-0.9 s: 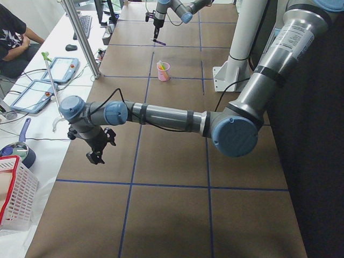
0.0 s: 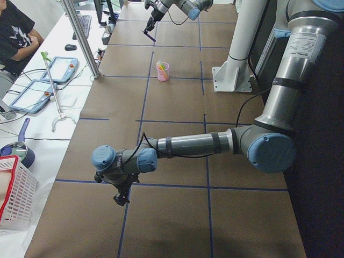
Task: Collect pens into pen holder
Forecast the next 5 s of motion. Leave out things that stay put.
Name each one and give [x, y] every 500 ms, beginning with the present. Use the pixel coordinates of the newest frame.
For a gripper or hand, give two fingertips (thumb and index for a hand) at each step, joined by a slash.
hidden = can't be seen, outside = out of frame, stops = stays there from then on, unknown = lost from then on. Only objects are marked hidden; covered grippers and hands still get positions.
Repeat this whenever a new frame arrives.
purple pen: [150, 37] [153, 42] [154, 50] [156, 58] [158, 64] [160, 69] stops
human hand on the left: [32, 37]/[30, 35] [29, 37]/[26, 35] [27, 36]/[24, 34] [25, 35]/[22, 33] [23, 34]/[21, 32] [23, 35]/[20, 34] [26, 33]/[26, 32] [28, 31]/[32, 29] [28, 31]/[32, 29] [28, 31]/[32, 29] [31, 35]/[35, 34]
robot's left gripper: [129, 201]/[138, 183] [130, 202]/[138, 184] [129, 202]/[138, 184] [129, 201]/[138, 183] [129, 201]/[138, 183] [128, 201]/[137, 182] [128, 200]/[137, 182] [128, 200]/[137, 182] [128, 200]/[137, 182] [136, 198]/[144, 179] [156, 200]/[162, 181]
robot's right gripper: [144, 34]/[144, 33] [147, 40]/[147, 39] [149, 51]/[149, 50] [149, 59]/[149, 58] [155, 64]/[154, 63] [157, 66]/[156, 63] [157, 64]/[156, 57] [151, 46]/[151, 41] [147, 26]/[147, 21] [148, 11]/[145, 6] [152, 2]/outside

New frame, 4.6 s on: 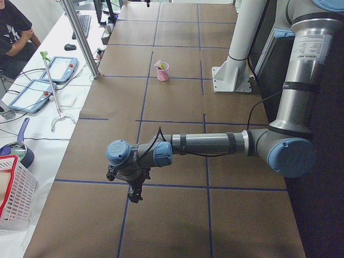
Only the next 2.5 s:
human hand on the left: [28, 31]/[32, 29] [32, 36]/[36, 36] [36, 41]/[40, 42] [33, 42]/[35, 44] [25, 40]/[25, 43] [17, 38]/[14, 41]
robot's left gripper: [141, 199]/[148, 180] [158, 200]/[164, 180] [163, 198]/[168, 179] stops
robot's right gripper: [148, 9]/[146, 4] [154, 2]/outside [160, 3]/outside [170, 4]/[167, 0] [174, 4]/[171, 0] [173, 4]/outside

